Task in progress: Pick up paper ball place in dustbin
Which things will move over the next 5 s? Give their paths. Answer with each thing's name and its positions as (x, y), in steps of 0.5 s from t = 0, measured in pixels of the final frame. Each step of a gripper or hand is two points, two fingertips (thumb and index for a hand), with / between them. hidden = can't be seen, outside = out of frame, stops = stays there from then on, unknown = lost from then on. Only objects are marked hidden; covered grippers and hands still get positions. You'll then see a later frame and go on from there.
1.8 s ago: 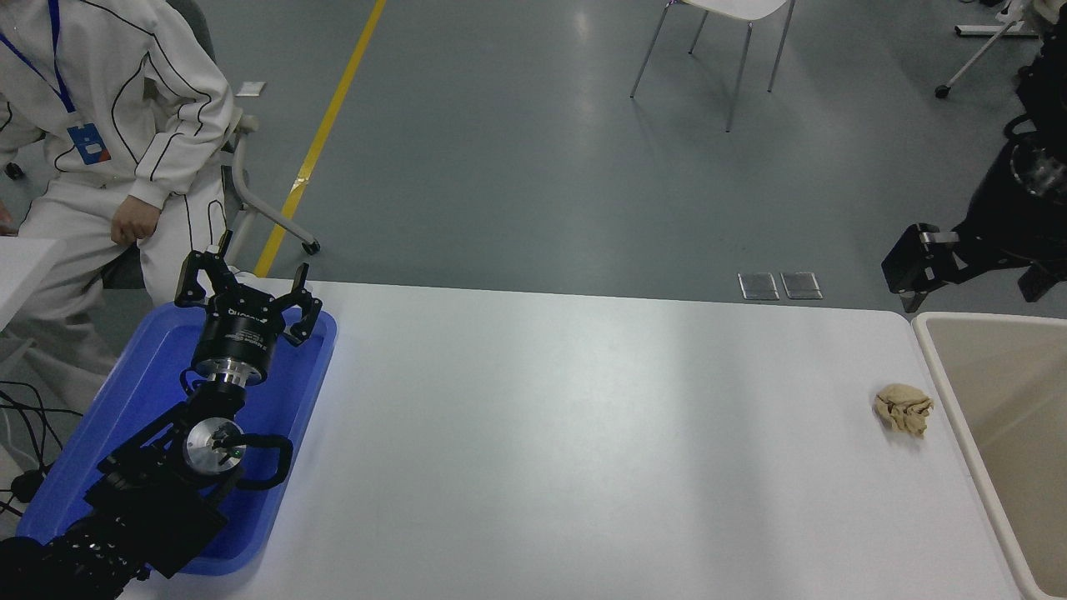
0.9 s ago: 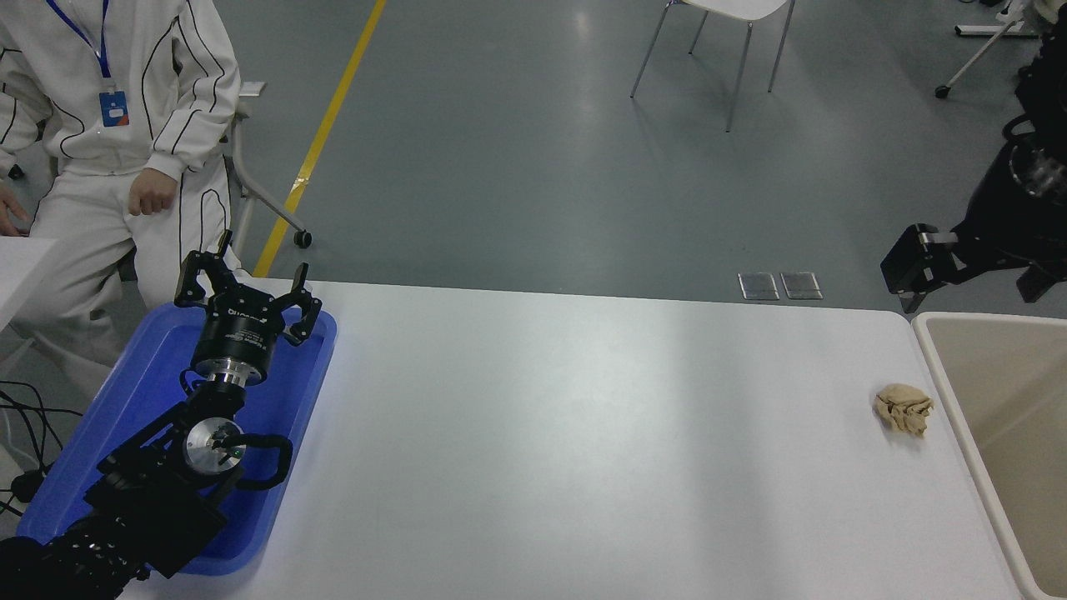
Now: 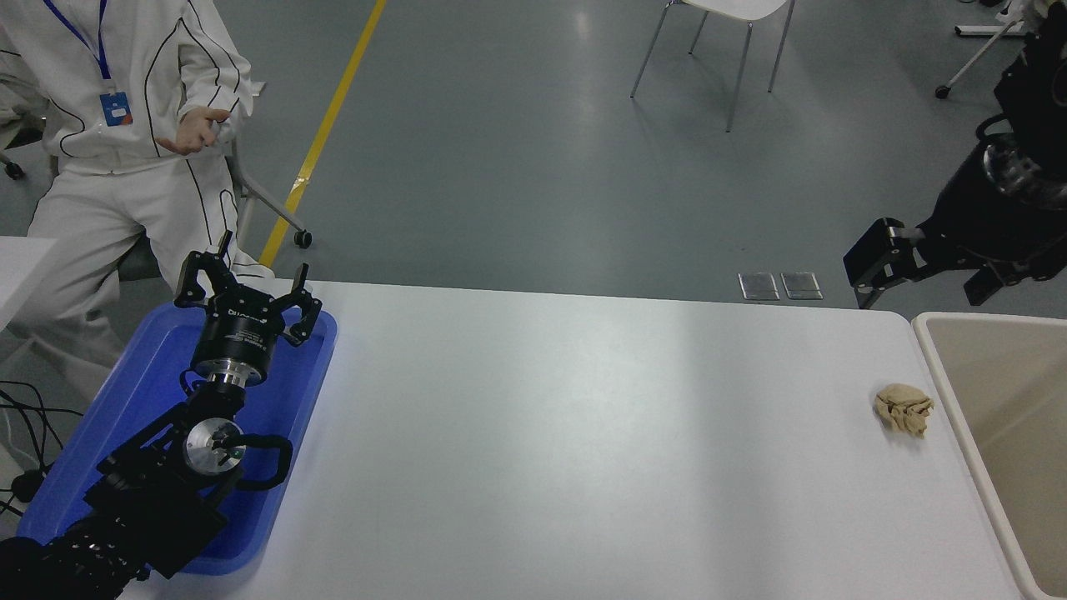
right gripper: (864, 307)/(974, 302) (883, 308)/(993, 315) (921, 330)/(1028, 348) (934, 337)/(1035, 357) (942, 348)/(1037, 370) (924, 360)/(1010, 385) (910, 363)/(988, 395) (883, 369)/(955, 407) (869, 377)/(937, 420) (865, 387)/(925, 428) (872, 399)/(905, 423)
left hand: outside (38, 213)/(27, 232) (32, 215)/(20, 235) (51, 222)/(35, 235) (63, 233)/(48, 240) (61, 235)/(46, 243) (63, 267)/(46, 271) (42, 305)/(33, 319) (30, 317)/(23, 333) stops
right hand: (178, 142)/(158, 142) (175, 219)/(181, 240) (167, 214)/(175, 237) (140, 210)/(149, 233) (110, 210)/(118, 230) (93, 209)/(99, 229) (98, 211)/(107, 230) (109, 212)/(119, 231) (115, 215)/(123, 233) stops

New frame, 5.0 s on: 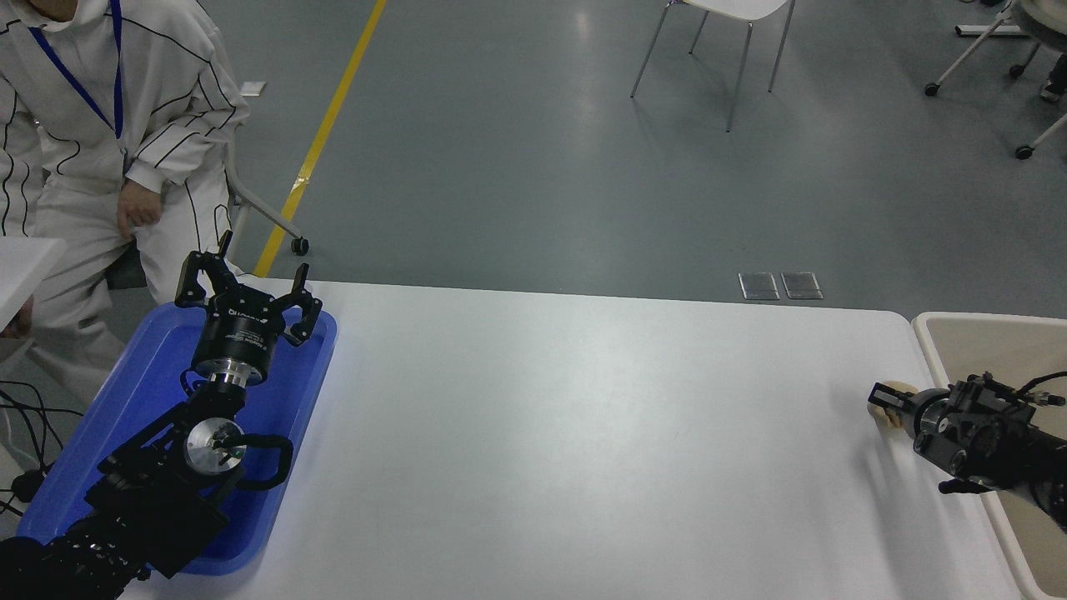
crumpled brown paper ball: (899, 408) (899, 418) (918, 416) (933, 419) (947, 417) (977, 383) (1016, 341) (1040, 317) hidden hidden hidden
right gripper: (872, 398)/(905, 423) (872, 412)/(892, 427) (898, 402)/(918, 418) (919, 399)/(938, 417) (942, 396)/(957, 414) (982, 369)/(992, 380) (1031, 328)/(1038, 341) (1060, 305)/(1065, 320) outside outside outside

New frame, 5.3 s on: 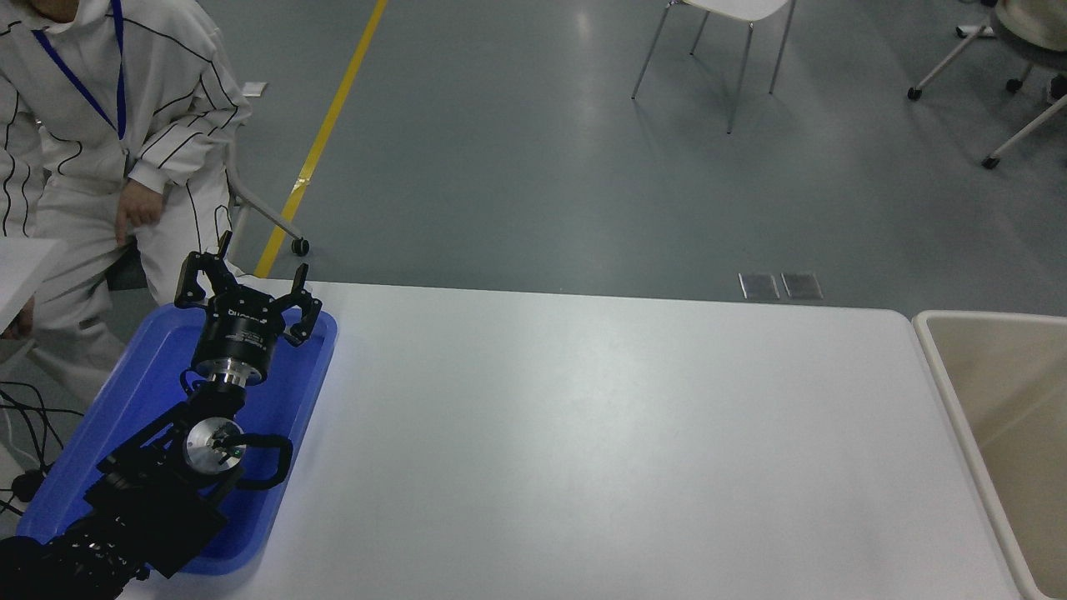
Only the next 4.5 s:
right gripper: outside outside outside (1055, 422)/(1065, 434) (1054, 413)/(1065, 439) (1055, 402)/(1065, 443) outside outside (1035, 333)/(1065, 292) (930, 294)/(991, 238)
left hand: (30, 317)/(23, 333) (30, 317)/(23, 333) (30, 317)/(23, 333) (32, 315)/(24, 332) (35, 281)/(25, 295) (40, 268)/(28, 284) (42, 309)/(32, 331) stops
right hand: (118, 222)/(120, 243) (118, 222)/(122, 240) (118, 222)/(122, 239) (119, 222)/(124, 238) (119, 221)/(124, 237) (119, 221)/(125, 239) (120, 223)/(128, 245) (120, 223)/(128, 246) (128, 222)/(142, 245) (124, 224)/(133, 247)

